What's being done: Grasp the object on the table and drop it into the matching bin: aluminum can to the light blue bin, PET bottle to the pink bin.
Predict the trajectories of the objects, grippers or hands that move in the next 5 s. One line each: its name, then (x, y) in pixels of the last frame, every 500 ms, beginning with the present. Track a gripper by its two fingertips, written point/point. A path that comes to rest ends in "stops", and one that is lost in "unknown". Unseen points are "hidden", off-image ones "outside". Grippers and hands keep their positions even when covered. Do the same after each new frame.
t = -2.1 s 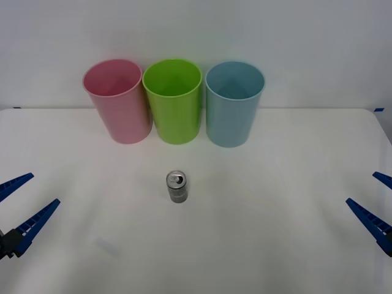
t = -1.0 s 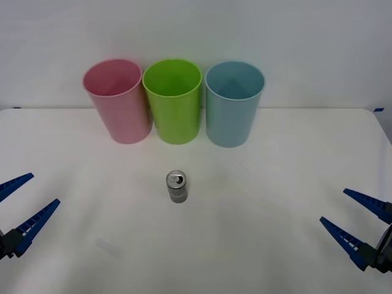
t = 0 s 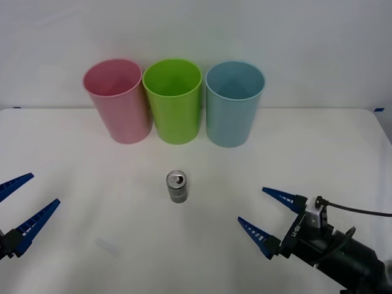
aluminum can: (177, 186) (177, 186) (177, 186) (177, 186) (177, 186) (177, 186) (177, 185) (177, 183) (188, 180) (216, 175) (231, 143)
robot's right gripper: (242, 217)/(264, 190) (218, 208)/(241, 183) (194, 200)/(218, 176) (174, 196)/(198, 172) (162, 194)/(186, 171) (158, 195)/(182, 171) (163, 190)/(177, 175) (169, 183)/(171, 181) (175, 179)/(177, 177) (203, 172)/(205, 170) (228, 149)/(230, 148)

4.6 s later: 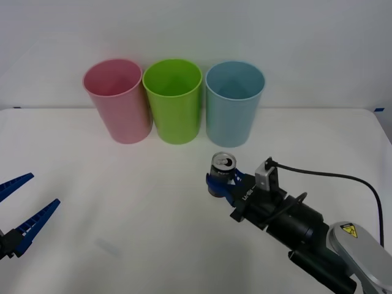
aluminum can: (221, 175) (233, 135) (245, 94) (252, 62) (253, 47) (251, 45) hidden hidden hidden hidden hidden
robot's right gripper: (210, 169)/(212, 168) (231, 142)/(233, 140) (237, 88)/(239, 87) (240, 53)/(242, 52) (243, 39)/(245, 38) (241, 39)/(244, 39) (229, 43)/(252, 38) (222, 46)/(254, 38) (234, 61)/(266, 50) (250, 89)/(280, 73) (268, 126)/(296, 105)

